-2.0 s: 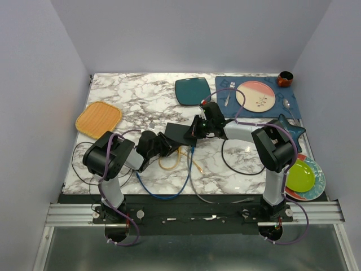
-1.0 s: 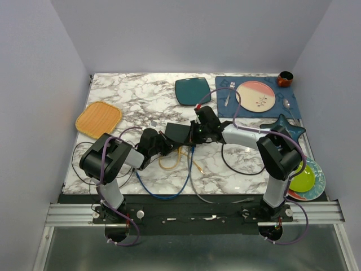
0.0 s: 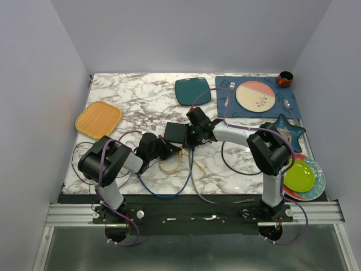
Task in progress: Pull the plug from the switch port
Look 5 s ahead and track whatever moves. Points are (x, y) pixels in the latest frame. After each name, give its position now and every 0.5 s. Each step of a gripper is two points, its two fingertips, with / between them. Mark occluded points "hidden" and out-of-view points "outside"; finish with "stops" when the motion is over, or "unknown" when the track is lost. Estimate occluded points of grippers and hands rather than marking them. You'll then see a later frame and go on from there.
yellow ethernet cable: (179, 163) (178, 164) (177, 158) (177, 159) (177, 161) (176, 160) (151, 150) (214, 115) (229, 134) (232, 138) (231, 139)
black ethernet cable: (240, 158) (240, 158) (240, 158) (240, 158) (240, 158) (240, 158) (240, 158) (240, 158) (247, 160) stops
robot's left gripper: (180, 149)/(180, 149) (175, 148)/(175, 148) (173, 137)/(173, 137) (170, 140)/(170, 140) (156, 139)/(164, 131) (152, 149)/(159, 141) (152, 152)/(160, 144) (152, 154)/(159, 146) (153, 156)/(160, 148) (156, 155)/(163, 147) (168, 154)/(175, 148)
robot's right gripper: (184, 146)/(184, 146) (182, 139)/(187, 139) (170, 160)/(178, 157) (164, 158)/(166, 158) (164, 159)/(164, 159) (164, 158)/(164, 158) (159, 141)/(159, 141) (213, 113)/(213, 113) (234, 125)/(234, 125) (221, 129)/(235, 132) (200, 122)/(202, 122)

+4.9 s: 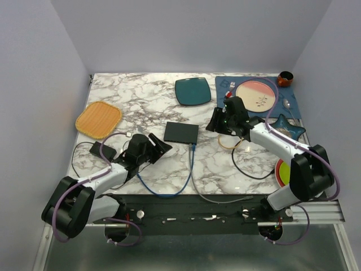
robot's left gripper: (164, 153)/(171, 147) (175, 151)/(181, 145) (182, 148)/(187, 143) (185, 146)/(189, 142) (188, 146)/(190, 143) stops
robot's right gripper: (207, 128)/(215, 130) (192, 125)/(192, 125) (190, 130)/(190, 130) (189, 130)/(189, 130) (189, 130)/(189, 130) (189, 130)/(189, 130) (188, 130)/(188, 130) (189, 133)/(189, 133) (193, 143)/(193, 143) stops

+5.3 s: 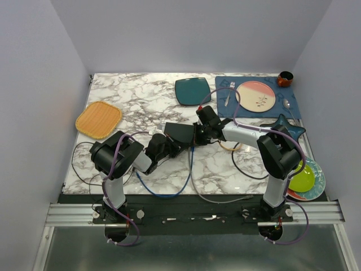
grey ethernet cable: (209, 185) (207, 186) (203, 182) (197, 176) (200, 162) (221, 139) (244, 146) stops
black ethernet cable: (248, 160) (248, 160) (248, 160) (248, 160) (248, 160) (248, 161) (248, 165) (248, 168) stops
robot's left gripper: (188, 145)/(188, 145) (184, 150)/(184, 150) (182, 127)/(182, 127) (179, 130)/(179, 130) (169, 133)/(177, 128) (156, 137)/(166, 129) (158, 145)/(168, 137) (165, 144)/(173, 138) (175, 146)/(180, 142) (178, 147)/(182, 144) (177, 144)/(180, 140)
robot's right gripper: (192, 145)/(192, 145) (193, 142)/(193, 142) (184, 150)/(193, 148) (180, 171)/(186, 169) (185, 163)/(185, 163) (223, 122)/(223, 122) (233, 129)/(245, 132) (209, 119)/(219, 121) (191, 115)/(192, 115) (188, 119)/(189, 119) (188, 125)/(189, 125)

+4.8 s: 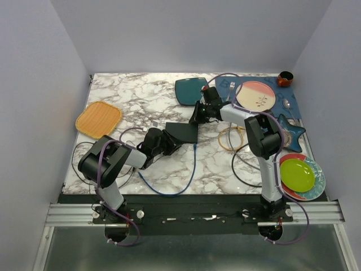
robot's left gripper: (179, 145)/(182, 142) (174, 142)/(179, 136) (181, 146)/(185, 141) (185, 149)/(189, 144) (187, 149)/(191, 145) (189, 149)/(192, 146) (190, 148)/(192, 145) (190, 148)/(191, 146) (191, 146)/(191, 146) (190, 146)/(190, 146) (186, 148)/(191, 142)
robot's right gripper: (189, 123)/(190, 123) (193, 121)/(194, 121) (186, 137)/(187, 138) (187, 136)/(187, 136) (189, 135)/(189, 135) (189, 134)/(189, 134) (188, 134)/(188, 134) (188, 134)/(188, 134) (188, 134)/(188, 134) (192, 135)/(192, 135) (193, 135)/(193, 135)

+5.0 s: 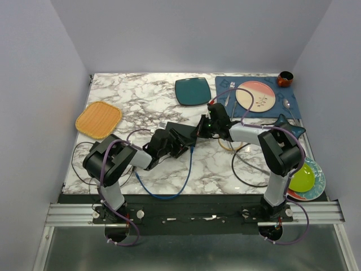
robot's right gripper: (193, 135)/(193, 135) (192, 134)/(192, 134) (192, 134)/(192, 134) (192, 134)/(192, 134) (192, 134)/(192, 134) (192, 133)/(192, 133) (197, 138)/(197, 138) (199, 147)/(199, 147) (197, 146)/(197, 146) (196, 147)/(196, 147) (195, 148)/(195, 148)

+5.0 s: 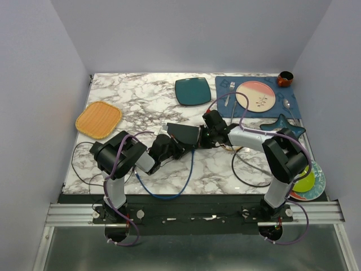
blue ethernet cable: (170, 181) (168, 188) (170, 177) (170, 175) (181, 170) (227, 136) (243, 140) stops
robot's left gripper: (193, 148)/(193, 148) (190, 152)/(190, 152) (191, 138)/(191, 138) (191, 134)/(191, 134) (184, 135)/(188, 132) (157, 133)/(164, 127) (159, 144)/(165, 139) (159, 149)/(166, 143) (154, 147)/(169, 141) (143, 142)/(151, 136) (154, 136)/(154, 136)
robot's right gripper: (195, 147)/(195, 147) (192, 144)/(192, 144) (195, 152)/(201, 152) (189, 158)/(195, 157) (194, 154)/(194, 154) (244, 119)/(244, 119) (266, 129)/(272, 134) (236, 121)/(248, 125) (210, 142)/(224, 141) (201, 135)/(203, 135) (203, 137)/(203, 137)

